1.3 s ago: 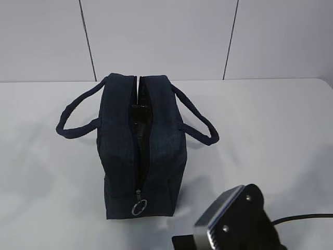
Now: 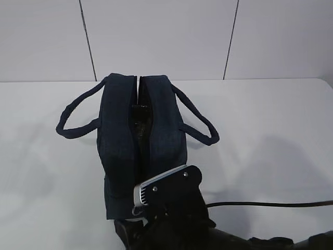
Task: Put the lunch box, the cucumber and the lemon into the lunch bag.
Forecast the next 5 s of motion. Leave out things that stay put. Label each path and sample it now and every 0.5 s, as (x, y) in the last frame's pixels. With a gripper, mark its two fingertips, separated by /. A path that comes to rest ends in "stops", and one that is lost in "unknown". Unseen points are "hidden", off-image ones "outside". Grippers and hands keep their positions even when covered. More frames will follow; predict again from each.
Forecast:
robot's right gripper: (118, 228)/(142, 215) (116, 216)/(141, 205) (124, 220)/(145, 210) (135, 221)/(138, 219) (137, 222)/(137, 222) (128, 233)/(152, 222) (121, 226)/(145, 213) (113, 222)/(138, 210) (116, 219)/(141, 209) (119, 218)/(144, 208) (119, 218)/(144, 208)

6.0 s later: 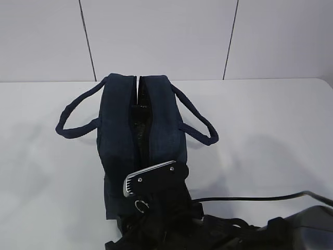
navy lunch bag: (140, 145) (140, 145) (140, 145) (141, 145) (141, 144) (139, 143) (137, 142) (136, 141) (136, 140) (135, 139) (131, 138)
robot's left gripper: outside outside outside outside outside outside outside outside outside/(12, 211) outside/(14, 211) (19, 185)/(33, 197)
robot's right gripper: (120, 224)/(145, 212) (126, 225)/(149, 210) (128, 220)/(144, 210) (130, 218)/(141, 211) (135, 212)/(136, 212) (130, 203)/(130, 203) (130, 198)/(130, 198) (129, 192)/(129, 192) (128, 182)/(128, 182) (122, 156)/(123, 156) (123, 132)/(123, 132)

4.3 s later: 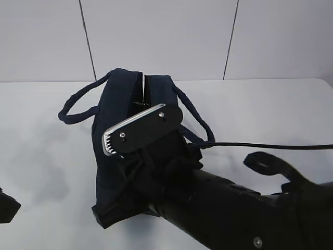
navy lunch bag: (136, 140) (132, 138) (129, 137) (129, 137) (130, 138) (136, 141) (138, 142) stops
robot's left gripper: outside/(13, 211) (7, 192)/(21, 206) (41, 174)/(55, 186) (75, 151)/(87, 163) (93, 140)/(104, 150) (119, 158)/(119, 158) (119, 159)/(120, 159) (119, 159)/(120, 159) (120, 159)/(120, 160) (120, 160)/(121, 161) (122, 162)/(122, 163)
robot's right gripper: (121, 166)/(121, 166) (128, 140)/(128, 140) (118, 123)/(118, 123) (118, 123)/(118, 123) (115, 118)/(115, 118) (116, 118)/(116, 118) (136, 92)/(136, 92) (131, 76)/(131, 76) (133, 59)/(133, 59) (147, 60)/(147, 60) (143, 51)/(143, 51)

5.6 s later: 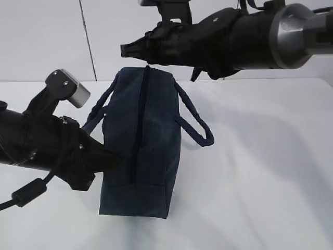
navy lunch bag: (141, 142) (142, 143) (145, 145) (147, 145) (144, 146) (141, 147) (137, 148) stops
robot's left gripper: (122, 162)/(122, 163) (122, 165)/(123, 165) (124, 172)/(124, 172) (112, 172)/(122, 183) (73, 115)/(90, 114) (83, 90)/(100, 86) (102, 104)/(118, 100) (119, 107)/(126, 105) (121, 109)/(121, 109) (130, 113)/(130, 113) (126, 106)/(127, 106)
robot's right gripper: (147, 48)/(147, 48) (151, 50)/(151, 50) (155, 57)/(155, 57) (155, 55)/(155, 55) (152, 57)/(152, 57) (150, 58)/(150, 58) (150, 58)/(150, 58) (147, 60)/(147, 60) (146, 60)/(146, 60) (147, 61)/(147, 61) (143, 63)/(143, 63)

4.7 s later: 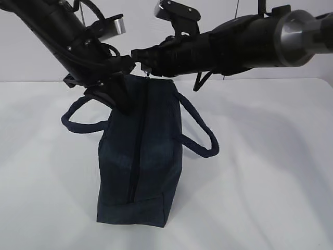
navy lunch bag: (140, 149) (133, 149) (128, 151) (127, 158) (127, 163) (129, 165) (130, 170) (129, 174) (129, 174) (128, 174) (123, 173)
robot's left gripper: (130, 113)/(130, 113) (124, 102)/(124, 102) (126, 101)/(126, 101) (127, 116)/(127, 115) (129, 122)/(130, 122) (132, 122)/(132, 122) (134, 125)/(134, 125) (134, 127)/(135, 127) (135, 127)/(135, 127) (133, 128)/(134, 128) (125, 129)/(125, 129)
robot's right gripper: (146, 66)/(146, 66) (143, 66)/(143, 66) (141, 71)/(141, 71) (130, 81)/(130, 81) (131, 83)/(132, 83) (128, 84)/(128, 84) (128, 95)/(128, 95) (130, 99)/(130, 99) (127, 95)/(128, 95) (121, 93)/(134, 90) (135, 80)/(149, 74)

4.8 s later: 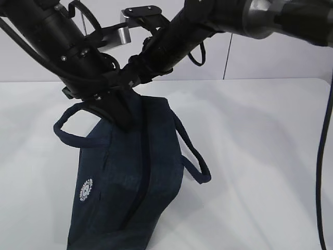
navy lunch bag: (127, 173) (114, 172) (100, 171) stops
robot's left gripper: (131, 128)/(131, 128) (102, 130)/(102, 130) (87, 128)/(103, 130) (43, 86)/(63, 86) outside/(8, 31) outside stops
robot's right gripper: (130, 84)/(143, 79) (153, 87)/(166, 80) (172, 75)/(186, 67) (182, 42)/(199, 35) (221, 29)/(240, 20) (304, 38)/(324, 27) outside outside stops

